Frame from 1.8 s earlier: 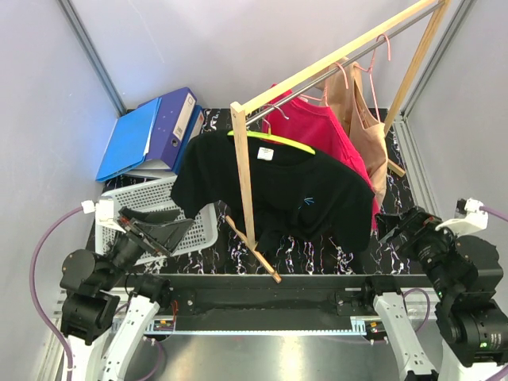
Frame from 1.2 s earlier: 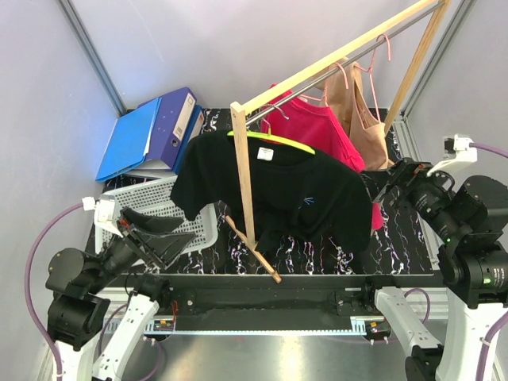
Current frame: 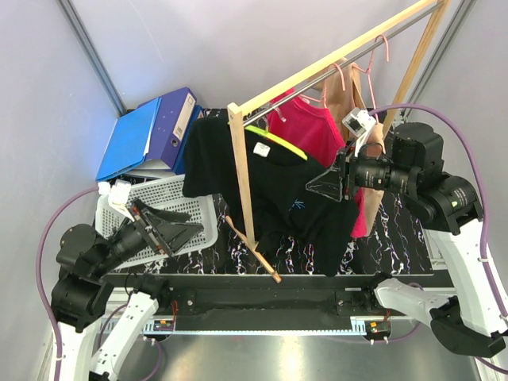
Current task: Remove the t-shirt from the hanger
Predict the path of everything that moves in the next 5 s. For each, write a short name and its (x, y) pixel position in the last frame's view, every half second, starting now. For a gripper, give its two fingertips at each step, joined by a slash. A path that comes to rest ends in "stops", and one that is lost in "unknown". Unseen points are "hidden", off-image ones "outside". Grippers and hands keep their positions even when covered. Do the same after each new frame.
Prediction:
black t-shirt: (274, 190) (277, 181) (280, 168) (278, 170) (275, 192) (276, 203) (277, 207) (275, 209) (269, 209) (270, 206) (272, 206)
lime green hanger: (264, 143) (275, 125) (275, 104) (271, 107) (261, 133) (258, 150) (258, 157) (256, 158) (249, 159) (248, 155) (242, 158)
pink hanger of the red t-shirt: (322, 102) (324, 99) (320, 91) (321, 101) stops
robot's left gripper: (190, 214)/(203, 222) (195, 202)/(207, 206) (193, 193)/(206, 194) (195, 179)/(207, 180) (216, 129)/(228, 128) (245, 131)/(258, 131) (260, 133)/(267, 134) (273, 141)/(273, 141) (260, 139)/(260, 139) (256, 130)/(256, 130) (248, 132)/(248, 132)
robot's right gripper: (308, 185)/(313, 179) (312, 173)/(313, 172) (307, 154)/(309, 153) (306, 157)/(308, 156) (293, 174)/(294, 174) (294, 187)/(296, 186) (291, 192)/(293, 191) (291, 196)/(298, 191) (306, 215)/(321, 202) (308, 220)/(319, 211) (322, 210)/(322, 210)

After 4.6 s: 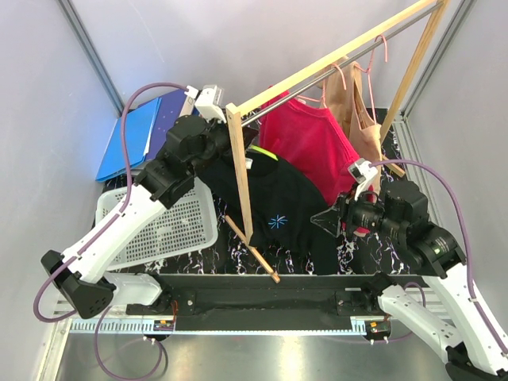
black t-shirt: (271, 206) (272, 206) (276, 206) (281, 210) (275, 208) (255, 197) (256, 201) (257, 203) (259, 202) (264, 205) (267, 204)
lime green hanger: (248, 154) (240, 159) (230, 162) (227, 164) (218, 161) (218, 151) (225, 154) (227, 154) (226, 154) (228, 154) (244, 150)
red t-shirt: (313, 156) (312, 156) (312, 158) (312, 159) (313, 159) (308, 163) (305, 163) (308, 160) stops
robot's left gripper: (255, 131)/(255, 131) (243, 133)/(244, 133) (229, 138)/(229, 138) (228, 141)/(228, 141) (220, 143)/(220, 143) (207, 118)/(207, 118) (235, 124)/(235, 124) (232, 126)/(233, 126) (229, 121)/(229, 121) (215, 128)/(215, 128) (221, 116)/(221, 115)
robot's right gripper: (312, 217)/(320, 212) (325, 207)/(325, 207) (347, 202)/(347, 202) (368, 211)/(368, 211) (375, 216)/(375, 216) (379, 217)/(382, 216) (325, 216)/(336, 193) (298, 211)/(307, 200) (303, 206)/(303, 206) (341, 204)/(341, 204) (321, 207)/(321, 207)

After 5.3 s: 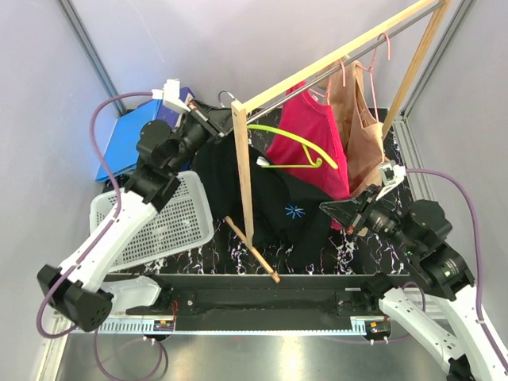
black t-shirt: (266, 200) (272, 209) (271, 217) (273, 223) (274, 225) stops
lime green hanger: (257, 144) (279, 151) (276, 156) (263, 163) (259, 169) (265, 171) (268, 171) (271, 168) (275, 166) (275, 151) (275, 136)
red t-shirt: (308, 156) (307, 154) (299, 145) (303, 148) (306, 153) (303, 154) (301, 155) (303, 156) (306, 153) (306, 156) (305, 158)
robot's left gripper: (245, 109)/(245, 109) (275, 108)/(275, 108) (264, 116)/(264, 116) (249, 126)/(249, 126) (247, 132)/(248, 131) (259, 136)/(259, 136) (261, 136)/(261, 136) (269, 131)/(269, 131) (275, 133)/(275, 133) (271, 130)/(278, 129) (208, 142)/(224, 143)
robot's right gripper: (321, 203)/(321, 203) (314, 192)/(314, 192) (305, 204)/(306, 203) (305, 228)/(321, 216) (313, 221)/(329, 204) (304, 199)/(315, 189) (302, 190)/(303, 190) (307, 187)/(307, 187) (306, 190)/(320, 182) (306, 184)/(307, 183) (309, 157)/(310, 156)

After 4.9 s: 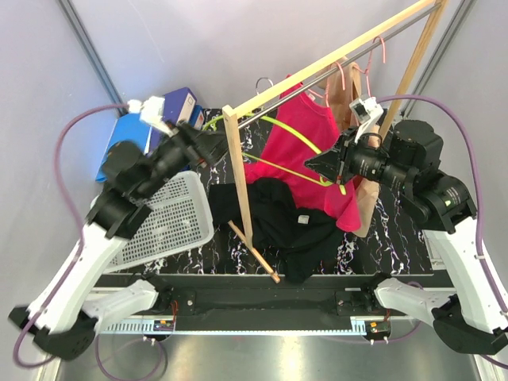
black t-shirt: (278, 225) (278, 225) (278, 225) (278, 225) (278, 225) (278, 225) (277, 223) (270, 219) (227, 194) (175, 175) (159, 197)
lime green hanger: (274, 139) (278, 130) (282, 137) (285, 148) (289, 151) (289, 154) (290, 153) (289, 152) stops
robot's left gripper: (222, 133)/(237, 134) (194, 183)/(211, 182) (199, 193)/(217, 191) (215, 200)/(234, 196) (225, 200)/(242, 196) (239, 205)/(257, 201) (252, 214)/(270, 212) (252, 203)/(252, 203) (203, 163)/(203, 163) (147, 157)/(147, 157) (120, 183)/(120, 183)
robot's right gripper: (307, 161)/(308, 160) (317, 157)/(318, 156) (323, 169)/(324, 168) (325, 183)/(326, 183) (322, 197)/(341, 182) (332, 204)/(353, 190) (335, 203)/(357, 189) (336, 203)/(359, 190) (343, 198)/(368, 187) (343, 194)/(369, 183) (340, 193)/(365, 182)

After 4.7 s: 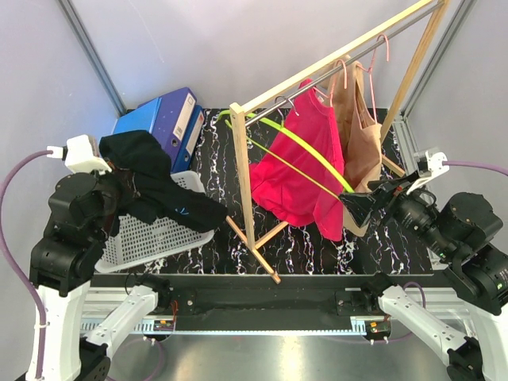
black t-shirt: (156, 184) (163, 209) (167, 223) stops
lime green hanger: (289, 148) (290, 148) (291, 147) (292, 145) (291, 145) (288, 166) (278, 164) (282, 160) (291, 156) (298, 153) (297, 155)
red t-shirt: (300, 164) (302, 164) (304, 164) (306, 163) (306, 163) (300, 164) (298, 166) (299, 160) (299, 152) (298, 149) (290, 168)
pink hanger of the red t-shirt: (329, 99) (329, 99) (329, 99) (329, 99) (329, 99) (327, 101) (329, 101) (323, 93) (316, 82) (306, 78) (290, 107)
robot's left gripper: (129, 171)/(129, 171) (144, 194)/(144, 194) (161, 210)/(161, 210) (154, 215)/(172, 202) (154, 197)/(176, 189) (166, 193)/(186, 187) (158, 176)/(177, 173) (170, 150)/(185, 145) (179, 156)/(192, 151) (178, 154)/(192, 150) (192, 107)/(201, 101)
robot's right gripper: (340, 192)/(366, 182) (341, 192)/(368, 182) (353, 172)/(384, 169) (353, 179)/(378, 166) (327, 171)/(353, 158) (315, 232)/(319, 211) (341, 173)/(366, 164) (318, 181)/(335, 178) (337, 169)/(337, 169) (327, 145)/(327, 145) (319, 175)/(319, 175)

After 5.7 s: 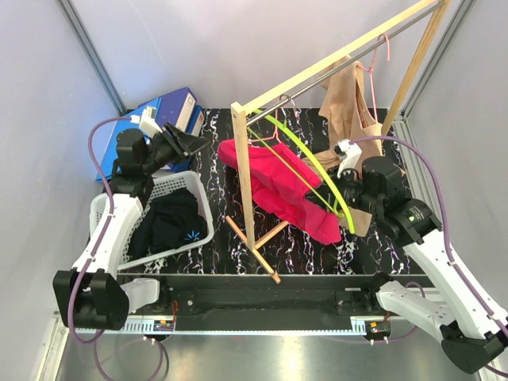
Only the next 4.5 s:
lime green hanger: (296, 158) (291, 160) (294, 168) (287, 168) (284, 170) (282, 168) (276, 166) (280, 163) (280, 161) (290, 162)
red t-shirt: (282, 186) (276, 198) (273, 203) (270, 205) (270, 206) (283, 187) (286, 165) (287, 145) (286, 135) (287, 133)
pink hanger of the red t-shirt: (274, 141) (266, 164) (262, 170) (260, 171) (262, 169) (266, 148) (270, 121) (271, 106) (269, 101) (263, 100)
tan top: (350, 146) (348, 147) (347, 147) (347, 147) (347, 147) (355, 142) (352, 137) (351, 121) (350, 117) (350, 122)
robot's left gripper: (204, 144)/(207, 140) (222, 168)/(229, 164) (242, 172)/(248, 172) (263, 164)/(268, 164) (271, 162)/(271, 162) (266, 139)/(266, 139) (268, 103)/(268, 103) (272, 86)/(272, 86) (268, 82)/(268, 82) (257, 84)/(257, 84)
robot's right gripper: (307, 195)/(307, 195) (299, 218)/(299, 218) (295, 224)/(295, 224) (295, 225)/(295, 225) (294, 226)/(304, 223) (320, 204)/(343, 208) (278, 192)/(295, 192) (256, 182)/(271, 175) (237, 192)/(250, 181) (233, 179)/(240, 176)

